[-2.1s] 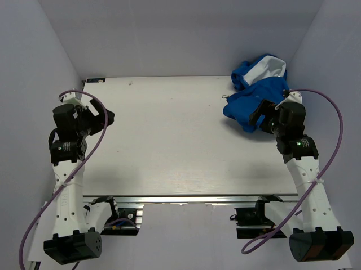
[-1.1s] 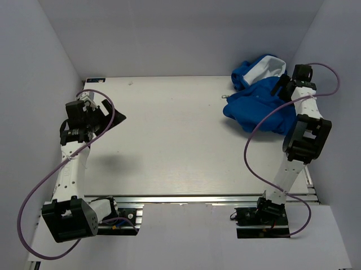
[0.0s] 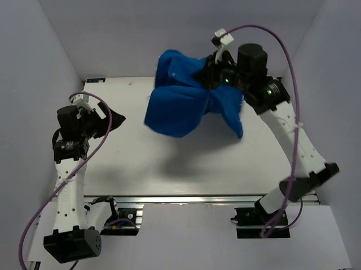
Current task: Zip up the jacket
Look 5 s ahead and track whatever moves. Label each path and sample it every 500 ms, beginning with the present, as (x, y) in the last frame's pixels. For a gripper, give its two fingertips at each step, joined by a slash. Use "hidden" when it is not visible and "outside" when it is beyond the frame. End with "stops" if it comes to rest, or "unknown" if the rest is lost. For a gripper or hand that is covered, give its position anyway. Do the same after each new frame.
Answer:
blue jacket with white lining: (193, 94) (189, 149) (191, 165) (191, 165) (190, 162) (182, 130) (174, 111) (180, 132) (180, 133) (176, 137) (175, 131)
robot's left gripper: (110, 125)/(124, 117) (106, 128)/(120, 118) (124, 149)/(140, 140) (133, 151)/(147, 144) (144, 141)/(144, 141) (137, 83)/(137, 83) (68, 86)/(69, 87) (119, 54)/(120, 54) (139, 86)/(153, 81) (130, 116)/(145, 108) (139, 154)/(153, 145)
robot's right gripper: (196, 74)/(196, 74) (234, 138)/(254, 141) (208, 143)/(226, 136) (170, 155)/(182, 140) (178, 150)/(178, 150) (225, 73)/(225, 73) (307, 48)/(307, 48) (246, 20)/(246, 20) (198, 74)/(211, 73) (209, 101)/(226, 101) (207, 150)/(222, 151)

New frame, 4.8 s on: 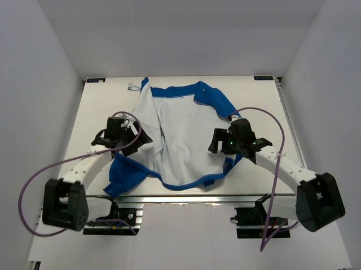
blue jacket with white lining: (176, 137) (174, 123) (169, 118) (168, 118) (168, 118) (168, 118) (169, 117) (173, 117) (174, 117) (174, 117) (181, 119)
robot's left gripper: (138, 149)/(151, 140) (142, 137)/(155, 127) (125, 126)/(137, 116) (92, 118)/(104, 106) (96, 116)/(108, 109) (105, 113)/(110, 112) (107, 109)/(107, 109) (169, 100)/(169, 100) (180, 145)/(198, 150) (159, 134)/(178, 135) (159, 147)/(176, 149)
robot's right gripper: (209, 147)/(224, 148) (200, 137)/(214, 138) (195, 120)/(210, 120) (214, 129)/(230, 130) (228, 125)/(244, 128) (231, 124)/(248, 127) (233, 124)/(250, 127) (234, 138)/(251, 141) (230, 142)/(245, 146) (231, 137)/(236, 138) (268, 126)/(268, 126)

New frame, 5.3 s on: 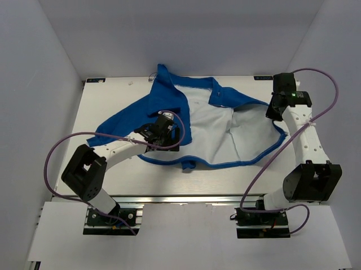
blue jacket with white lining: (189, 121) (179, 123) (178, 124) (178, 124) (178, 124) (178, 124) (178, 126) (178, 129) (178, 130) (178, 129) (179, 123)
robot's left gripper: (160, 146)/(177, 147) (154, 145)/(172, 145) (151, 149)/(169, 148) (170, 135)/(187, 136) (180, 137)/(192, 140) (183, 137)/(184, 137) (178, 139)/(178, 139) (171, 179)/(185, 184) (163, 166)/(182, 168) (161, 155)/(178, 154) (166, 136)/(182, 134)
robot's right gripper: (273, 119)/(273, 119) (201, 157)/(201, 157) (194, 162)/(209, 158) (210, 164)/(227, 163) (219, 165)/(237, 166) (219, 166)/(236, 167) (214, 167)/(231, 167) (213, 167)/(230, 168) (205, 171)/(220, 169) (203, 171)/(219, 170) (214, 150)/(229, 153)

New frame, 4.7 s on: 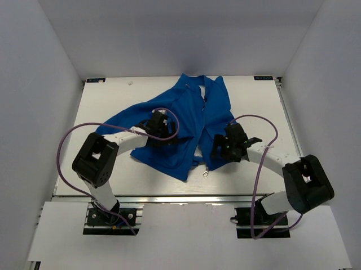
robot's left gripper: (161, 145)/(178, 142) (164, 140)/(180, 138) (156, 143)/(172, 141) (153, 148)/(170, 146) (153, 150)/(169, 148) (153, 150)/(169, 148) (152, 150)/(169, 148) (151, 150)/(168, 149) (161, 144)/(176, 144) (189, 144)/(200, 146) (205, 142)/(205, 142)
robot's right gripper: (211, 156)/(226, 159) (211, 149)/(226, 148) (210, 148)/(224, 144) (212, 161)/(226, 158) (212, 161)/(225, 157) (210, 159)/(223, 155) (209, 158)/(220, 155) (212, 158)/(212, 158) (206, 146)/(206, 146) stops

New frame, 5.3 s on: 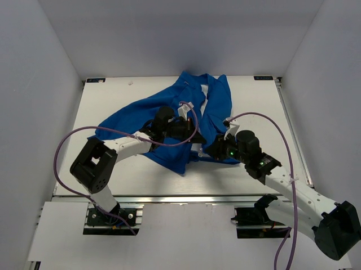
robot's left gripper: (206, 141)/(206, 141) (206, 142)/(206, 142) (205, 141)/(205, 141) (206, 141)/(206, 141) (201, 140)/(208, 142) (197, 147)/(203, 152) (200, 148)/(204, 153) (203, 152)/(203, 152) (193, 154)/(200, 158) (168, 155)/(183, 157) (168, 153)/(183, 154)
robot's right gripper: (204, 149)/(208, 148) (200, 153)/(212, 148) (200, 150)/(207, 147) (202, 146)/(202, 146) (203, 146)/(203, 146) (203, 142)/(203, 142) (201, 144)/(201, 144) (202, 143)/(202, 143) (203, 143)/(203, 143) (211, 165)/(211, 165) (215, 149)/(215, 149)

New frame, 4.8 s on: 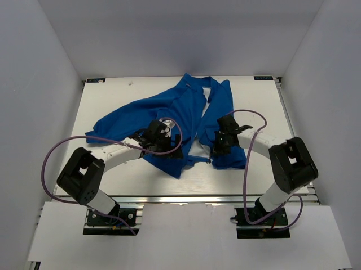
robot's left gripper: (168, 156)/(183, 157) (167, 163)/(183, 165) (175, 165)/(191, 168) (176, 165)/(193, 169) (177, 165)/(193, 169) (187, 166)/(187, 166) (193, 149)/(193, 149) (200, 131)/(200, 131) stops
robot's right gripper: (213, 154)/(213, 154) (221, 141)/(221, 141) (226, 143)/(226, 143) (225, 143)/(225, 143) (225, 146)/(225, 146) (226, 146)/(226, 146) (220, 141)/(220, 141) (209, 139)/(209, 139) (208, 135)/(208, 135) stops

